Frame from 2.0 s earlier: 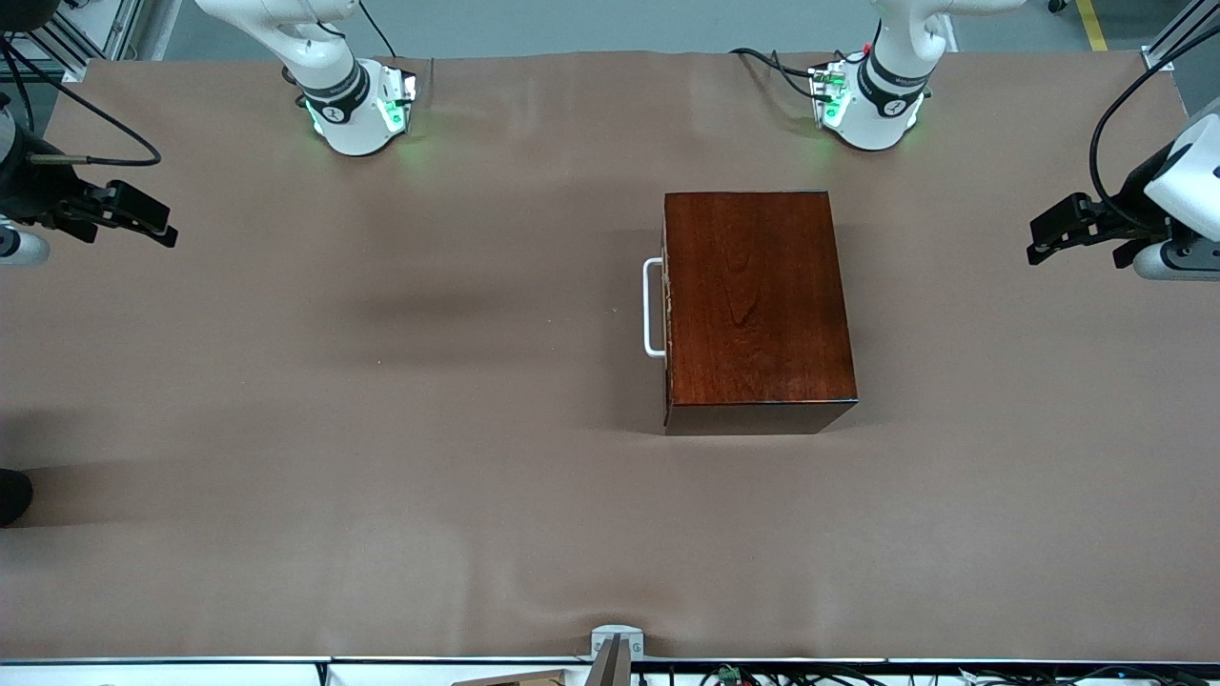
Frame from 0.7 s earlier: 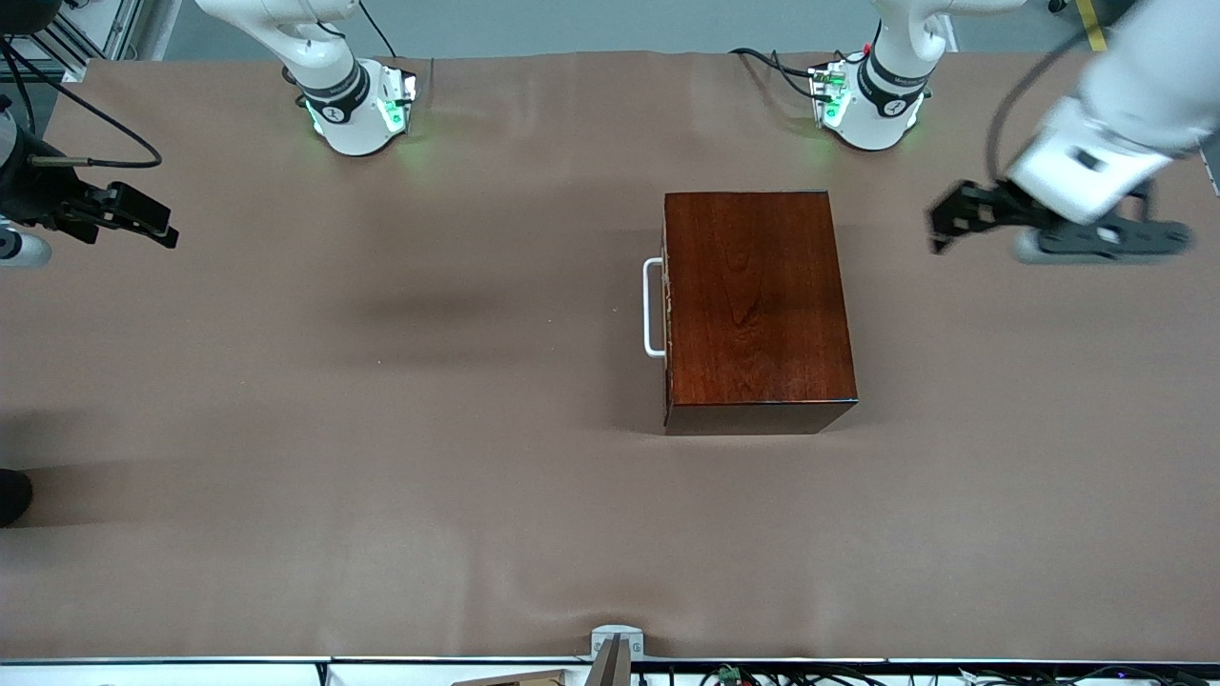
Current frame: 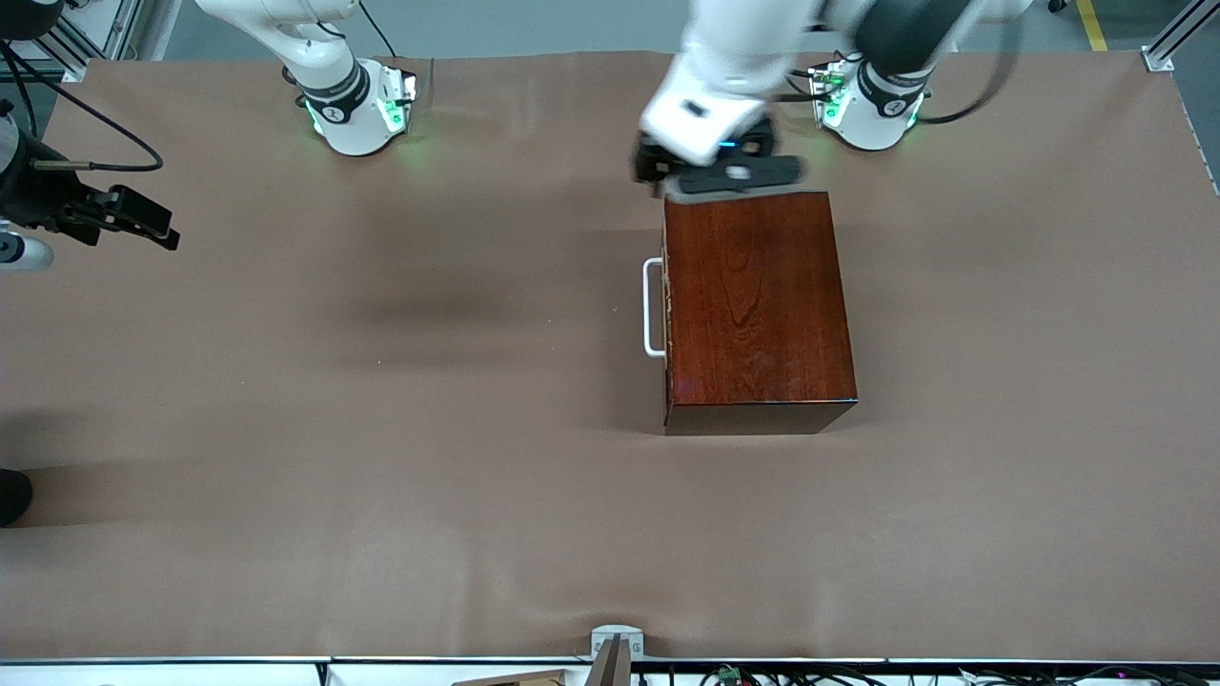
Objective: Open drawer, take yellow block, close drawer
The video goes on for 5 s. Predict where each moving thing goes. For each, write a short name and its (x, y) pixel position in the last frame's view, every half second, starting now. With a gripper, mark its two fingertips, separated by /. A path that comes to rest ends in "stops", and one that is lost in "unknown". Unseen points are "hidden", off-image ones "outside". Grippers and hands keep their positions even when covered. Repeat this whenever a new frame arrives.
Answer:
wooden drawer with white handle: (747, 313) (747, 313) (747, 313) (747, 313) (746, 313) (731, 313) (716, 313) (702, 313) (680, 313) (666, 313) (655, 313)
yellow block: hidden hidden hidden hidden hidden hidden hidden (679, 320) (659, 320) (644, 321) (632, 322)
robot's left gripper: (655, 192)/(726, 185) (581, 209)/(642, 210) (579, 272)/(633, 273) (589, 285)/(642, 285) (601, 298)/(652, 296) (595, 300)/(646, 298) (566, 305)/(618, 301) (555, 303)/(607, 300) (528, 300)/(581, 299) (512, 303)/(565, 302) (499, 303)/(553, 304)
robot's right gripper: (101, 239)/(175, 243) (102, 239)/(175, 243) (102, 239)/(175, 243) (102, 239)/(175, 243) (102, 239)/(175, 243) (102, 239)/(175, 243) (102, 239)/(175, 243) (102, 239)/(175, 243) (102, 239)/(175, 243) (104, 243)/(177, 247) (156, 274)/(227, 272)

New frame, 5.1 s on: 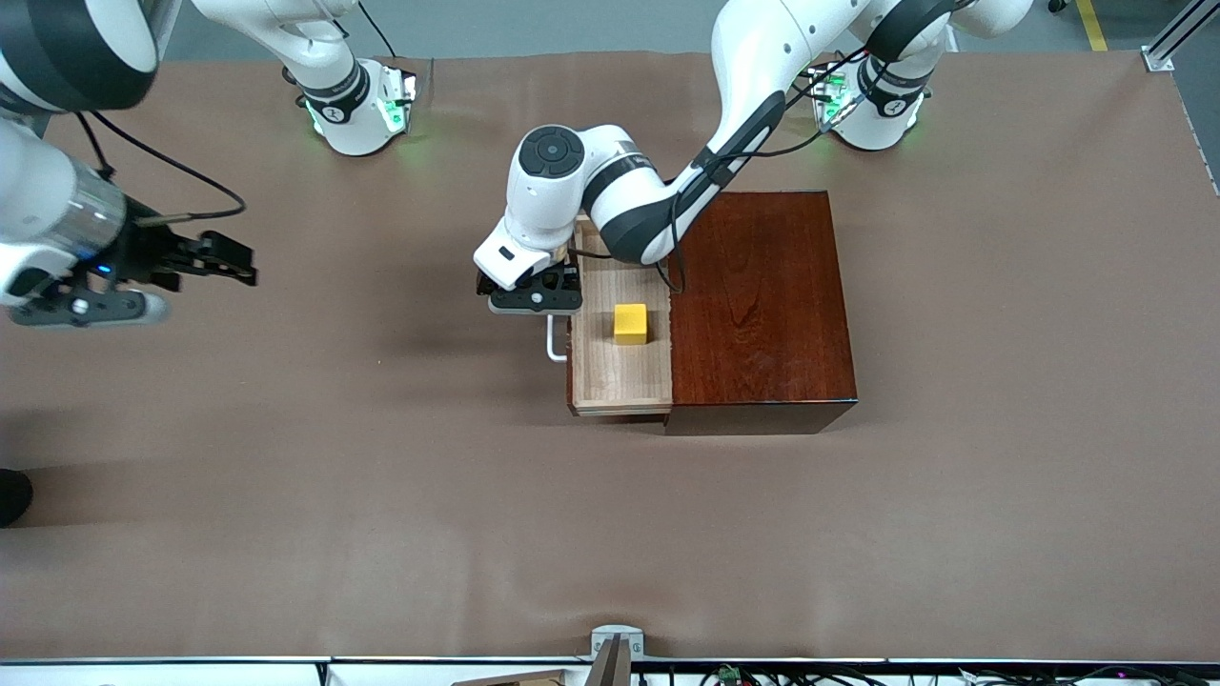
wooden drawer with white handle: (652, 313) (637, 311) (633, 313) (628, 313) (622, 309) (617, 308) stops
yellow block: (629, 322) (616, 320) (612, 322) (607, 320) (600, 316) (594, 317) (588, 321) (567, 325) stops
robot's left gripper: (496, 302)/(550, 303) (483, 294)/(537, 297) (475, 300)/(530, 302) (473, 304)/(529, 302) (473, 304)/(528, 301) (462, 285)/(517, 285) (469, 299)/(524, 298) (481, 319)/(536, 318) (513, 341)/(569, 336) (616, 323)/(683, 325) (855, 326)/(932, 335)
robot's right gripper: (184, 284)/(254, 278) (239, 322)/(300, 297) (262, 353)/(310, 312) (272, 367)/(317, 320) (278, 374)/(320, 324) (271, 379)/(311, 327) (262, 381)/(299, 327) (274, 379)/(310, 324) (293, 376)/(327, 320) (335, 375)/(366, 316) (491, 353)/(504, 293)

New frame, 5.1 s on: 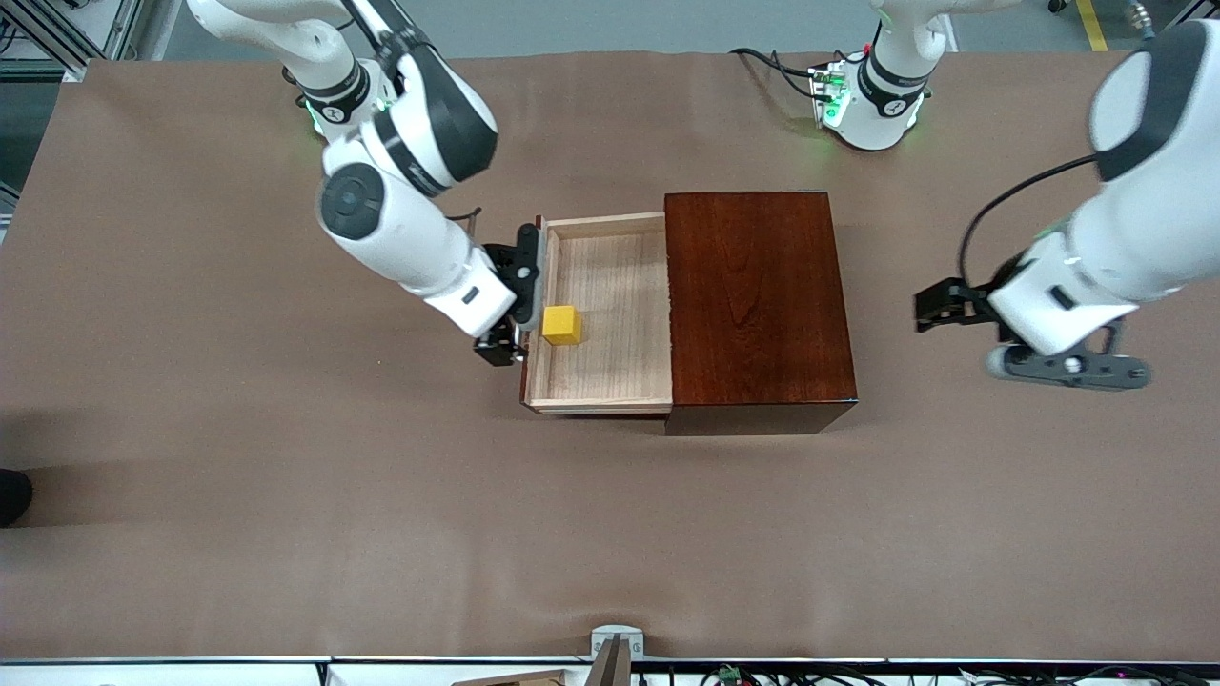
yellow block: (560, 326) (564, 326) (565, 329) (566, 330) (536, 318) (488, 300) (340, 345) (272, 367) (274, 386) (279, 397) (276, 406)
robot's left gripper: (914, 326)/(990, 335) (974, 300)/(1050, 302) (979, 294)/(1055, 292) (1008, 288)/(1084, 282) (1014, 289)/(1092, 284) (1014, 289)/(1092, 284) (1005, 287)/(1083, 284) (860, 248)/(937, 264) (685, 173)/(749, 210) (547, 188)/(590, 237) (499, 219)/(524, 272)
robot's right gripper: (519, 351)/(524, 293) (572, 341)/(568, 288) (572, 344)/(569, 292) (571, 338)/(569, 305) (580, 322)/(584, 291) (487, 310)/(507, 280) (315, 360)/(347, 339) (232, 373)/(266, 368) (262, 394)/(290, 395) (272, 411)/(299, 413) (251, 424)/(279, 424)

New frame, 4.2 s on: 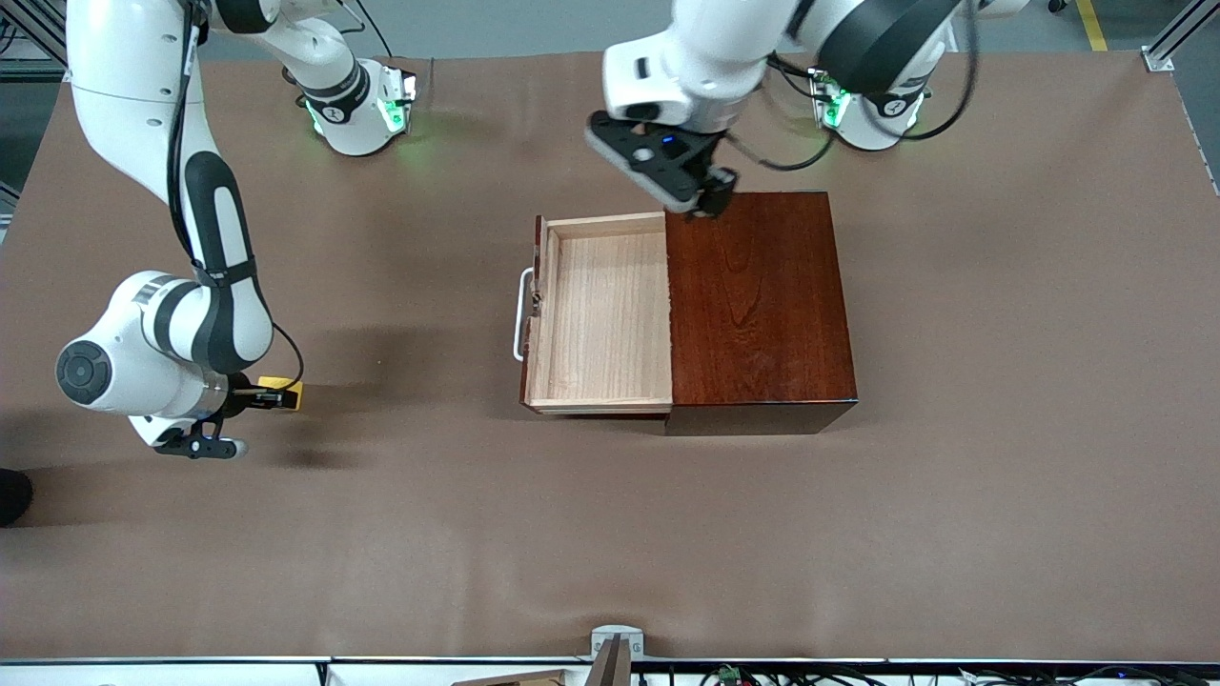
yellow block: (280, 393) (278, 401) (275, 410) stops
robot's left gripper: (627, 174)/(682, 218) (512, 198)/(547, 249) (489, 233)/(506, 284) (502, 268)/(508, 315) (507, 277)/(509, 324) (507, 275)/(508, 321) (514, 272)/(513, 318) (520, 271)/(520, 318) (525, 267)/(524, 314) (520, 266)/(519, 314) (520, 277)/(513, 323)
robot's right gripper: (264, 399)/(292, 401) (258, 419)/(285, 420) (244, 424)/(282, 424) (197, 419)/(251, 417) (141, 380)/(202, 375) (126, 372)/(189, 366) (120, 368)/(184, 362) (121, 367)/(185, 361) (121, 367)/(184, 361) (120, 367)/(183, 361) (136, 358)/(198, 353)

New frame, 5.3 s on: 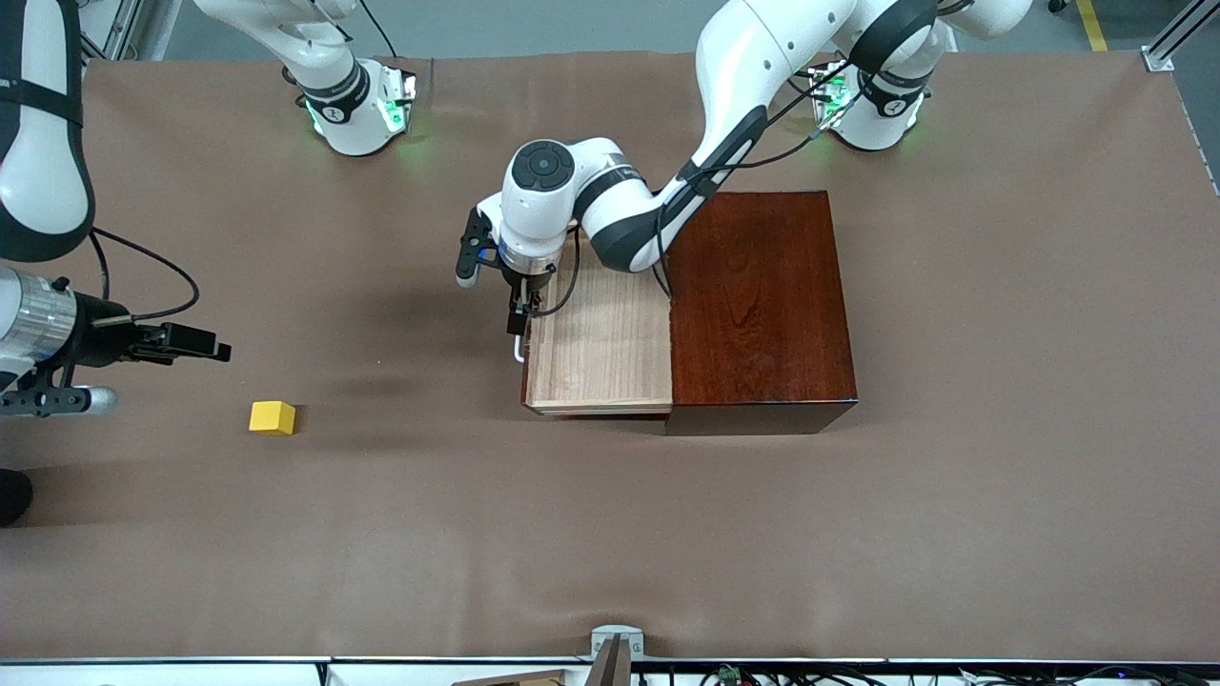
wooden drawer with white handle: (612, 313) (614, 313) (617, 313) (623, 313) (644, 313) (664, 313) (701, 313) (737, 313) (744, 313) stops
robot's left gripper: (524, 283)/(515, 329) (525, 281)/(519, 328) (528, 282)/(524, 329) (531, 280)/(527, 328) (548, 279)/(546, 329) (573, 279)/(573, 330) (597, 277)/(599, 330) (645, 286)/(649, 339) (659, 286)/(664, 339) (612, 289)/(649, 334) (706, 281)/(781, 285)
robot's right gripper: (174, 357)/(227, 354) (200, 363)/(246, 361) (247, 371)/(282, 373) (284, 376)/(314, 380) (289, 378)/(316, 383) (295, 377)/(319, 381) (227, 368)/(267, 363) (149, 349)/(207, 340) (114, 329)/(180, 319) (95, 297)/(164, 287) (85, 267)/(155, 263)

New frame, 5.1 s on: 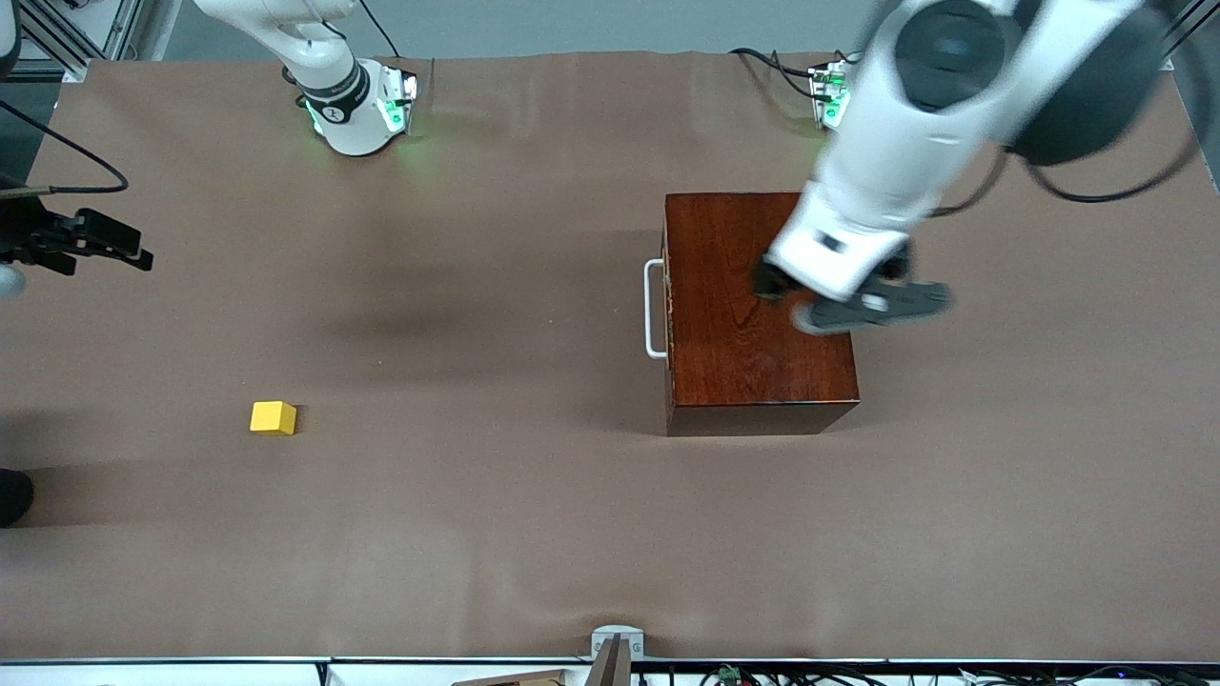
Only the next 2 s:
robot's left gripper: (774, 302)/(851, 292) (941, 305)/(1013, 282) (1028, 287)/(1102, 276) (1018, 267)/(1094, 263) (1019, 266)/(1097, 264)
robot's right gripper: (77, 268)/(148, 264) (51, 266)/(126, 264) stops

